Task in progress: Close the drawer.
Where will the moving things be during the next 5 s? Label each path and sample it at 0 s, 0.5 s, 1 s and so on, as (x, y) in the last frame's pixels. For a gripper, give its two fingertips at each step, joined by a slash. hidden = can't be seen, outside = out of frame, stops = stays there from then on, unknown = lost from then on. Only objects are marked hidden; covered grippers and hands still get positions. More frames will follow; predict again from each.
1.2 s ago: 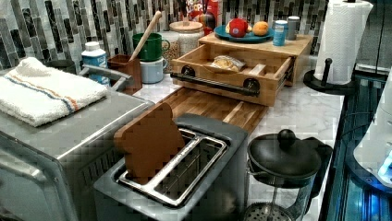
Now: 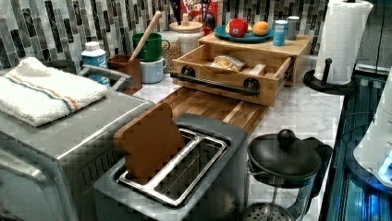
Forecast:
wooden drawer with black handle: (232, 74) (232, 74) (232, 74) (232, 74) (233, 74) (236, 71) (242, 66) (249, 60) (254, 57) stops
black robot gripper: outside outside (182, 82)/(184, 82) (186, 88)/(189, 88) (200, 92)/(203, 92) (210, 89)/(213, 89) (216, 84)/(219, 84) (226, 74)/(229, 74) (233, 67)/(236, 67) stops

